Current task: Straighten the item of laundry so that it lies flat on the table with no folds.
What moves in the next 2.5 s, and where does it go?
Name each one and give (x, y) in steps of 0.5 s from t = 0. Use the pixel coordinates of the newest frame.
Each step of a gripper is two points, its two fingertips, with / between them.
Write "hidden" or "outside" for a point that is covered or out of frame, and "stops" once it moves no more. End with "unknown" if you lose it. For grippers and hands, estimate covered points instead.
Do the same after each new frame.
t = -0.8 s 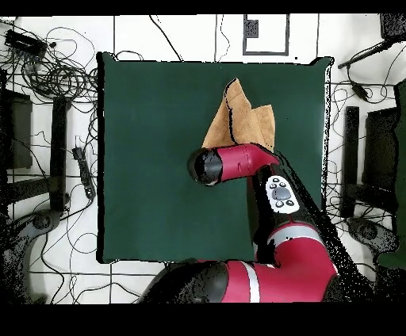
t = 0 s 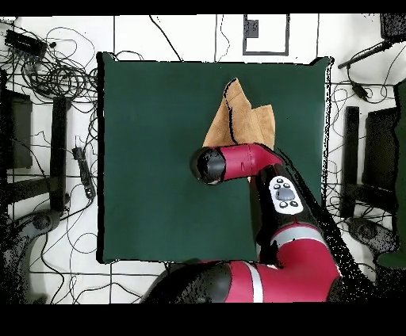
gripper: (208, 162)/(220, 160) (218, 153)/(230, 152) (224, 149)/(237, 147) (224, 149)/(237, 147) (224, 149)/(236, 147) (220, 148)/(232, 146)

